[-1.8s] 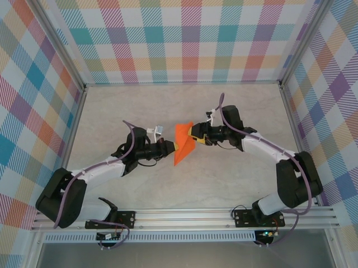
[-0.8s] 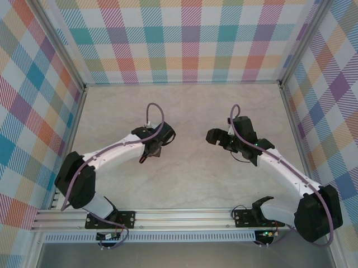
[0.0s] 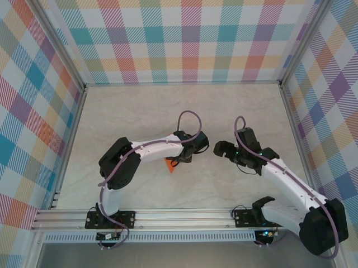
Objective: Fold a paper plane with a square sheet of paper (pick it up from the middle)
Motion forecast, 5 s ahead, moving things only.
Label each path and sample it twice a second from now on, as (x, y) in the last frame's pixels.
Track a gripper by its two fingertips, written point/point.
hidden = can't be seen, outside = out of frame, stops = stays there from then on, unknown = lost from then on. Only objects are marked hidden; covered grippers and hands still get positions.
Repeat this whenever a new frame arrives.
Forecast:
robot's left gripper: (171, 154)/(181, 156) (159, 149)/(175, 147) (142, 154)/(159, 148) (139, 158)/(154, 149) (140, 160)/(155, 151) (141, 160)/(155, 150) (148, 160)/(161, 151) (156, 159)/(166, 150) (162, 151)/(169, 142) (164, 147)/(167, 142) (164, 148)/(165, 147)
robot's right gripper: (217, 149)/(232, 155) (209, 154)/(224, 158) (185, 156)/(200, 156) (180, 157)/(192, 157) (168, 157)/(176, 156) (168, 156)/(173, 156) (171, 158)/(172, 158) (173, 150)/(173, 150) (173, 146)/(173, 146) stops

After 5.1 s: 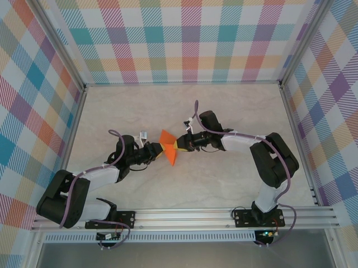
orange folded paper: (168, 146) (167, 151) (166, 153) (166, 155) (166, 155) (167, 154) (167, 154) (165, 155) stops
robot's left gripper: (164, 149)/(165, 148) (160, 157)/(160, 157) (158, 160)/(158, 160) (159, 161)/(159, 160) (161, 160)/(164, 159) (160, 156)/(165, 154) (161, 154)/(165, 151) (161, 150)/(161, 150) (158, 154)/(158, 154) stops
robot's right gripper: (174, 147)/(174, 148) (177, 152)/(182, 153) (168, 156)/(170, 156) (169, 158)/(171, 158) (170, 159)/(172, 159) (171, 158)/(173, 157) (171, 158)/(172, 157) (172, 156)/(177, 154) (174, 157)/(186, 149) (170, 172)/(177, 162) (163, 170)/(168, 162)

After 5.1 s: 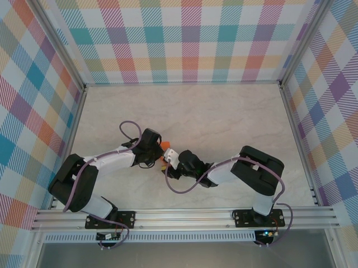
orange folded paper: (163, 155) (163, 154) (162, 154) (164, 153) (165, 153) (167, 153) (168, 154) (170, 154) stops
robot's left gripper: (159, 154)/(159, 154) (158, 155)/(159, 155) (147, 155)/(156, 147) (149, 158)/(159, 149) (159, 153)/(162, 150) (162, 150)/(163, 150) (163, 151)/(163, 151) (162, 152)/(163, 151) (153, 153)/(161, 146) (150, 156)/(161, 147) (158, 153)/(165, 145)
robot's right gripper: (162, 168)/(167, 161) (163, 163)/(164, 162) (165, 163)/(165, 163) (169, 163)/(169, 162) (169, 161)/(170, 160) (167, 163)/(172, 157) (166, 160)/(171, 155) (168, 157)/(170, 156) (171, 159)/(171, 159) (174, 153)/(174, 153) (172, 157)/(172, 157)

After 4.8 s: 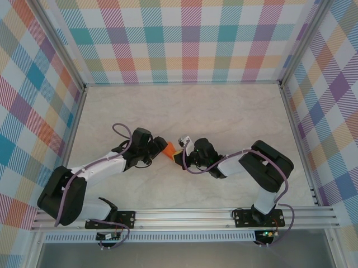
orange folded paper: (172, 153) (171, 154) (168, 153) (166, 153) (167, 150) (166, 152) (165, 154) (165, 154) (164, 153) stops
robot's left gripper: (155, 154)/(165, 145) (161, 149)/(162, 148) (155, 151)/(156, 151) (154, 150)/(154, 150) (154, 150)/(154, 150) (154, 149)/(154, 149) (154, 149)/(154, 149) (154, 150)/(154, 149) (144, 152)/(154, 143) (144, 155)/(155, 147) (150, 153)/(160, 147)
robot's right gripper: (173, 156)/(173, 156) (170, 158)/(173, 154) (172, 159)/(178, 151) (172, 170)/(175, 165) (171, 165)/(175, 159) (169, 163)/(173, 154) (170, 166)/(172, 160) (170, 164)/(170, 163) (171, 162)/(171, 162) (173, 159)/(173, 159) (174, 157)/(174, 157)

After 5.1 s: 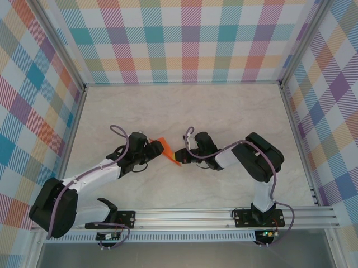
robot's left gripper: (151, 153)/(161, 147) (154, 154)/(164, 149) (159, 153)/(167, 147) (160, 152)/(163, 150) (163, 149)/(163, 149) (163, 154)/(164, 153) (163, 153)/(165, 152) (161, 155)/(165, 153) (157, 156)/(163, 153) stops
robot's right gripper: (173, 156)/(173, 156) (173, 157)/(173, 157) (172, 159)/(174, 159) (171, 158)/(175, 157) (179, 151)/(186, 149) (175, 158)/(175, 158) (173, 165)/(173, 165) (174, 166)/(174, 166) (174, 166)/(174, 166) (173, 165)/(174, 165) (172, 164)/(172, 164)

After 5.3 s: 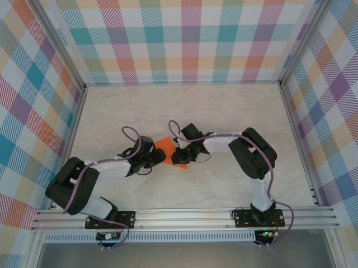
robot's left gripper: (159, 158)/(164, 155) (160, 157)/(163, 156) (159, 158)/(165, 155) (164, 158)/(170, 154) (158, 156)/(166, 150) (163, 162)/(170, 154) (164, 161)/(169, 155) (163, 159)/(168, 152) (166, 159)/(170, 153) (167, 157)/(171, 153) (170, 153)/(170, 153)
robot's right gripper: (172, 164)/(173, 164) (173, 154)/(175, 154) (179, 157)/(181, 156) (180, 153)/(183, 154) (181, 153)/(183, 153) (181, 153)/(183, 154) (181, 153)/(183, 154) (181, 153)/(183, 154) (181, 153)/(183, 154) (181, 153)/(183, 154) (181, 148)/(187, 148)

